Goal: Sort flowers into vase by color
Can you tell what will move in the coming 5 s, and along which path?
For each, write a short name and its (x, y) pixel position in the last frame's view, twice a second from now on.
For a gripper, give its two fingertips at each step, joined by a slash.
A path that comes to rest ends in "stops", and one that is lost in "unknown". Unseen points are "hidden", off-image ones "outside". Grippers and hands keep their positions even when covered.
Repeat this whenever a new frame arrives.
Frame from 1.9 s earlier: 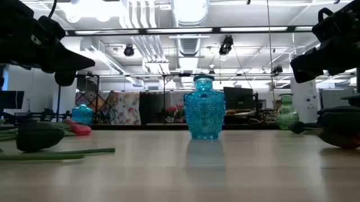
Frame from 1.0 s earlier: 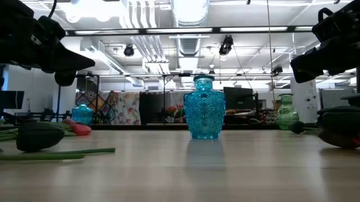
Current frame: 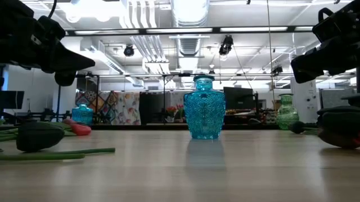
dark green tulip: (51, 127) (51, 127) (51, 127) (51, 127) (51, 127) (51, 127) (51, 127) (51, 127) (68, 120) (97, 108) (110, 71)
dark red tulip: (48, 126) (48, 126) (48, 126) (48, 126) (48, 126) (48, 126) (48, 126) (48, 126) (67, 119) (99, 108) (125, 102)
pink tulip: (65, 131) (65, 131) (65, 131) (65, 131) (65, 131) (65, 131) (65, 131) (65, 131) (77, 131) (97, 131) (101, 131)
robot's left gripper: (92, 64)/(92, 64) (93, 64)/(93, 64) (94, 17)/(94, 17) (107, 50)/(107, 50) (81, 82)/(91, 80) (78, 110)/(89, 111) (73, 126)/(86, 128) (70, 127)/(84, 127) (69, 132)/(79, 133) (127, 107)/(130, 106) (131, 58)/(134, 55)

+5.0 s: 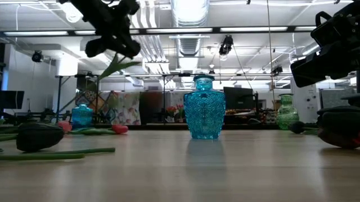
dark green tulip: (110, 71) (102, 94) (104, 108) (106, 122) (107, 130) hidden hidden hidden (200, 23) (203, 30) (204, 35)
dark red tulip: (125, 102) (135, 132) stops
robot's left gripper: (131, 58)/(134, 55) (142, 93)/(151, 88) (137, 104)/(146, 100) (132, 131)/(140, 130) (140, 130)/(140, 130) (141, 47)/(141, 47) outside outside outside outside (205, 12)/(206, 8)
robot's right gripper: (296, 73)/(295, 73) (296, 73)/(295, 73) (296, 73)/(295, 73) (297, 73)/(295, 74) (297, 73)/(295, 74) (280, 79)/(280, 79) (269, 40)/(269, 40) outside outside outside outside

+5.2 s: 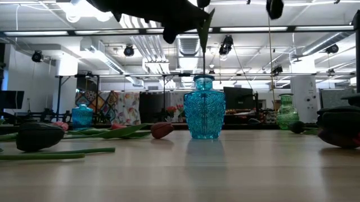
dark green tulip: (204, 37) (205, 49) (207, 60) stops
dark green tulip: (342, 118) (342, 118) (342, 118) (342, 118) (342, 118) (342, 118) (339, 121) (327, 112) (278, 50) (228, 34) (211, 41)
robot's left gripper: (203, 22)/(205, 15) (183, 29)/(184, 23) (159, 24)/(162, 19) outside outside outside outside outside outside outside outside
robot's right gripper: outside (253, 38)/(255, 40) (283, 52)/(284, 53) (330, 50)/(331, 54) outside outside outside (326, 96)/(326, 97) (239, 43)/(240, 43) outside outside

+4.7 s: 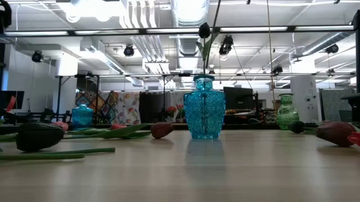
dark green tulip: (212, 38) (210, 43) (210, 37) (201, 53) (201, 60) stops
dark green tulip: (314, 129) (314, 129) (314, 129) (314, 129) (314, 129) (314, 129) (314, 129) (314, 129) (302, 97) hidden (216, 25)
robot's right gripper: outside outside outside outside (265, 18)/(282, 24) (296, 86)/(312, 84) (300, 123)/(309, 120) (304, 132)/(308, 131) (286, 108)/(287, 108) (269, 5)/(269, 6) outside

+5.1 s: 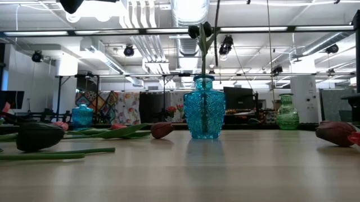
dark green tulip: (216, 25) (206, 35) (213, 36) (216, 38) (217, 43) (219, 46) (218, 47) (218, 47) (212, 41) (197, 43) (199, 45)
robot's left gripper: outside (116, 2)/outside outside outside outside outside outside outside outside outside outside
robot's right gripper: outside outside outside outside outside/(228, 11) (217, 5)/(228, 20) (236, 13)/(245, 23) outside/(243, 1) outside outside outside

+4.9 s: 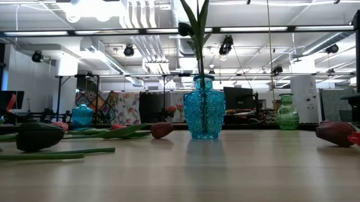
dark green tulip: (35, 137) (35, 137) (35, 136) (33, 88) (31, 33) (86, 20) hidden (174, 25) (194, 36) (199, 39) (200, 40)
robot's left gripper: outside outside outside/(5, 159) (59, 77)/(60, 77) outside outside outside outside outside outside (187, 11)/(187, 10)

